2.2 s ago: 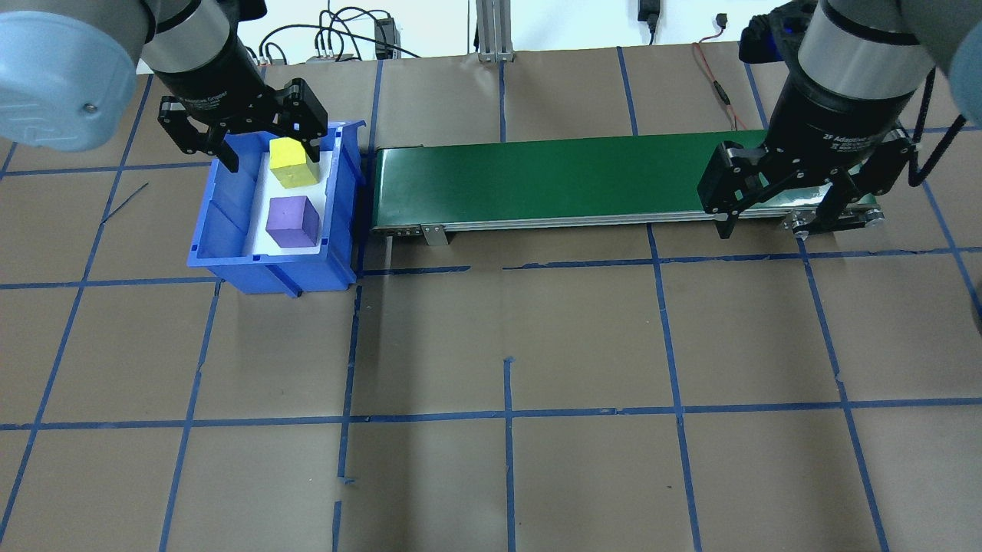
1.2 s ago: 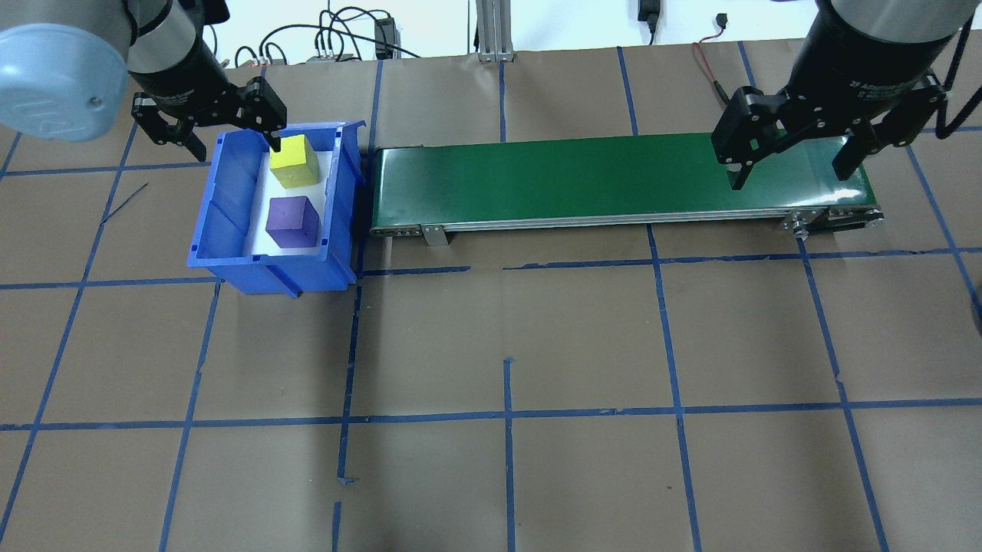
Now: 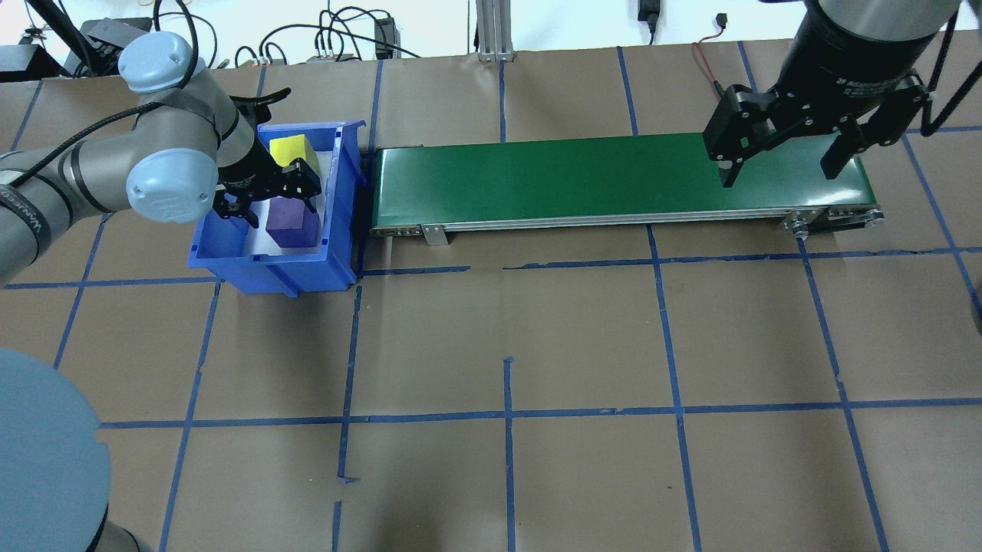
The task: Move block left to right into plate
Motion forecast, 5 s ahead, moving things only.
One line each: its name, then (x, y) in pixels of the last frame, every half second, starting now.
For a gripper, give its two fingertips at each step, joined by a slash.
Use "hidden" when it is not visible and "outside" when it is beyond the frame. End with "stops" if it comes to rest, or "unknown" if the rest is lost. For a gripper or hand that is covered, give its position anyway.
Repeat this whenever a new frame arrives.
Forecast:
purple cube: (293, 221) (292, 221) (284, 168) (339, 144) (406, 145) (418, 164) (438, 168) (458, 167) (477, 167) (496, 165) (516, 164)
robot's left gripper: (258, 222)/(312, 209) (274, 228)/(310, 219) (259, 174)/(295, 166) (337, 122)/(377, 113) (391, 149)/(427, 139) (395, 165)/(434, 154) (365, 131)/(423, 118) (267, 104)/(327, 93) (253, 123)/(308, 113) (272, 157)/(322, 148) (280, 166)/(321, 160)
robot's right gripper: (726, 180)/(823, 173) (709, 166)/(801, 162) (710, 160)/(801, 157) (703, 159)/(792, 157) (704, 159)/(793, 158) (706, 160)/(795, 159) (710, 160)/(799, 158) (711, 161)/(799, 161) (729, 147)/(811, 153) (745, 126)/(816, 132) (777, 125)/(840, 130)

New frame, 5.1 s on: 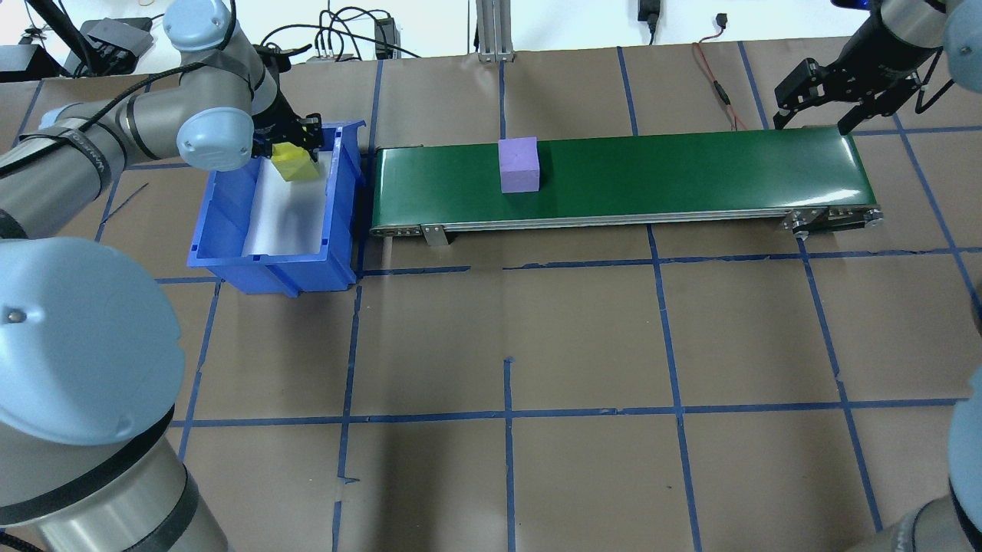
purple cube: (519, 164) (539, 163) (560, 163) (581, 162) (602, 160) (623, 159) (644, 159) (665, 157) (685, 156) (706, 156) (728, 155)
yellow cube: (295, 158) (286, 94) (366, 135) (397, 167) (412, 174) (434, 171) (455, 170) (476, 169) (497, 169) (518, 168) (538, 167)
robot's left gripper: (277, 161)/(318, 155) (269, 96)/(316, 89) (361, 131)/(408, 120) (377, 181)/(422, 171) (369, 148)/(424, 138) (309, 122)/(374, 113) (223, 184)/(305, 171) (205, 202)/(289, 187) (205, 197)/(288, 188) (200, 193)/(283, 187) (198, 189)/(281, 185)
robot's right gripper: (777, 124)/(840, 130) (778, 115)/(837, 122) (779, 114)/(834, 123) (773, 117)/(825, 126) (764, 118)/(813, 129) (762, 124)/(811, 133) (760, 127)/(808, 135) (756, 128)/(803, 137) (752, 128)/(799, 137) (748, 130)/(793, 140) (745, 132)/(790, 142)

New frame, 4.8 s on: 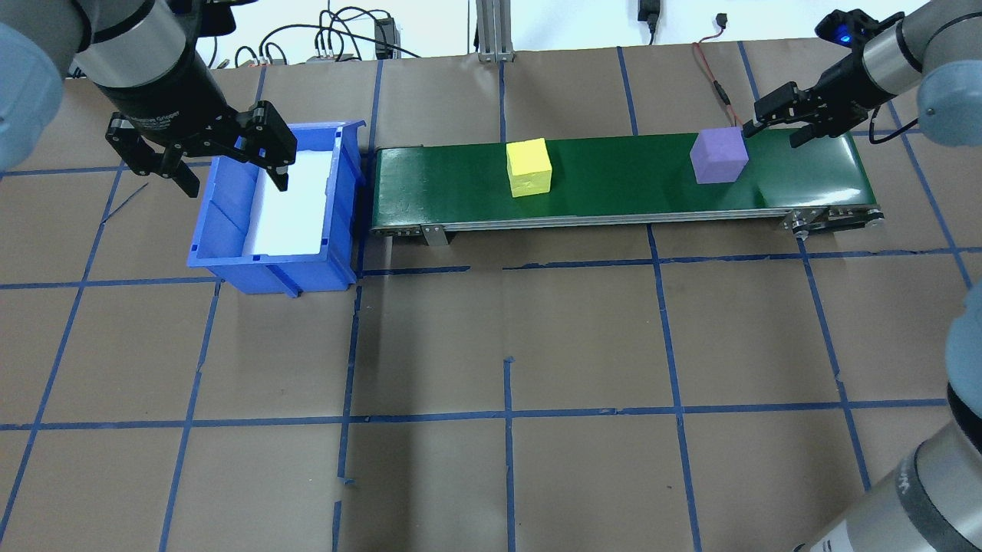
purple cube: (718, 155) (740, 154) (763, 153) (797, 150) (849, 141) hidden hidden hidden hidden hidden hidden
yellow cube: (529, 167) (550, 166) (572, 165) (593, 164) (614, 163) (635, 162) (657, 161) (678, 160) (699, 158) (720, 158) (741, 157)
robot's left gripper: (198, 190)/(281, 185) (197, 190)/(280, 185) (197, 190)/(280, 185) (197, 190)/(280, 186) (197, 191)/(280, 187) (198, 192)/(281, 188) (198, 194)/(281, 190) (208, 207)/(290, 204) (212, 211)/(293, 208) (194, 201)/(278, 201) (195, 199)/(278, 200)
robot's right gripper: (745, 132)/(790, 143) (745, 131)/(790, 141) (745, 133)/(790, 142) (754, 146)/(799, 152) (803, 142)/(839, 141) (953, 157)/outside outside outside outside outside (883, 111)/(946, 115)

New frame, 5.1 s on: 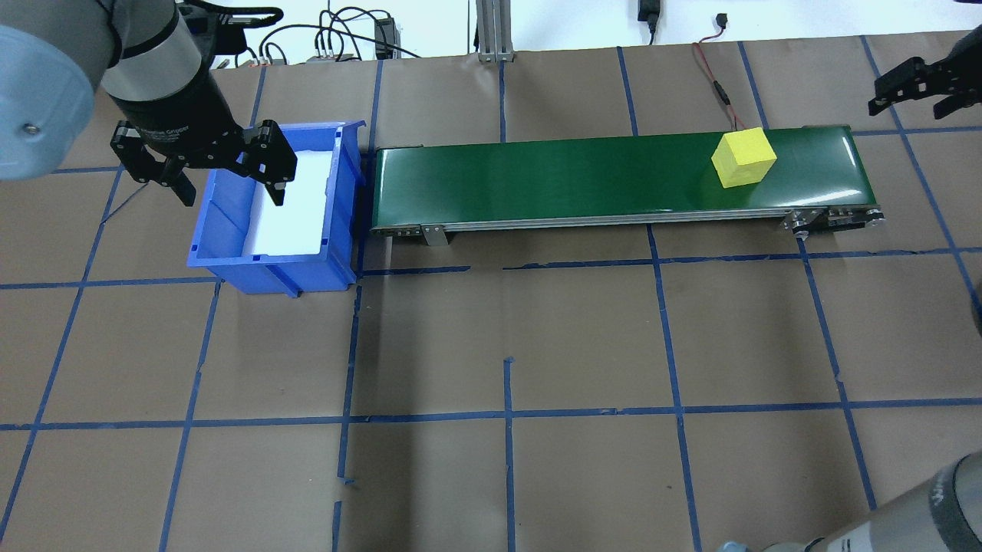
yellow cube: (744, 156) (765, 156) (787, 155) (807, 155) (846, 162) (905, 173) hidden hidden hidden hidden hidden
robot's left gripper: (194, 199)/(277, 199) (191, 199)/(275, 199) (189, 202)/(273, 202) (186, 199)/(271, 199) (175, 190)/(262, 189) (181, 187)/(266, 187) (185, 190)/(270, 190) (188, 194)/(273, 195) (189, 194)/(274, 197) (186, 191)/(270, 197) (182, 190)/(266, 198)
robot's right gripper: (871, 109)/(933, 113) (817, 107)/(871, 116) (789, 117)/(839, 125) (775, 134)/(825, 141) (808, 159)/(848, 161) (878, 169)/(917, 169) outside outside outside outside outside

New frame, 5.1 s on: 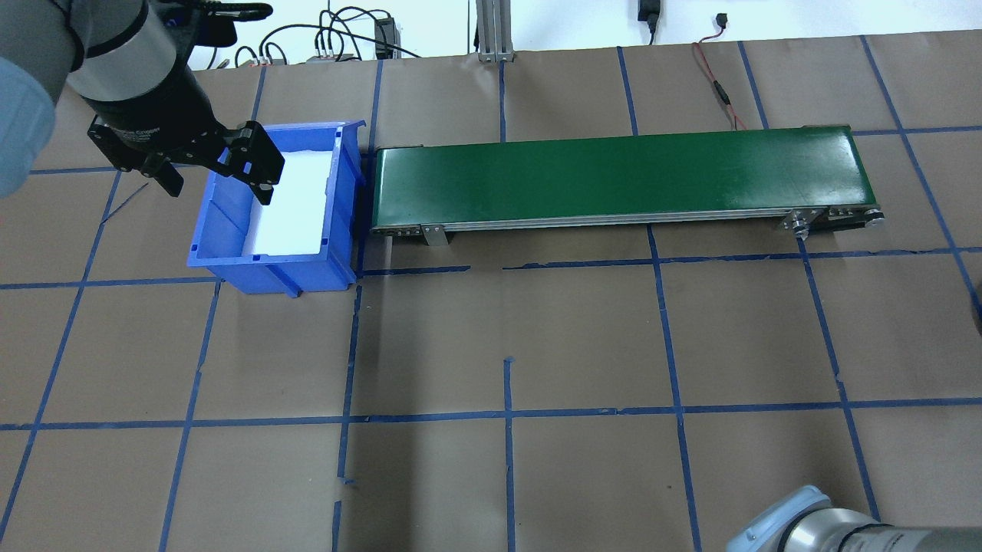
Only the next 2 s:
robot's right gripper: outside (977, 233)/outside (776, 153)/(871, 158) (714, 148)/(803, 148) (703, 141)/(792, 142)

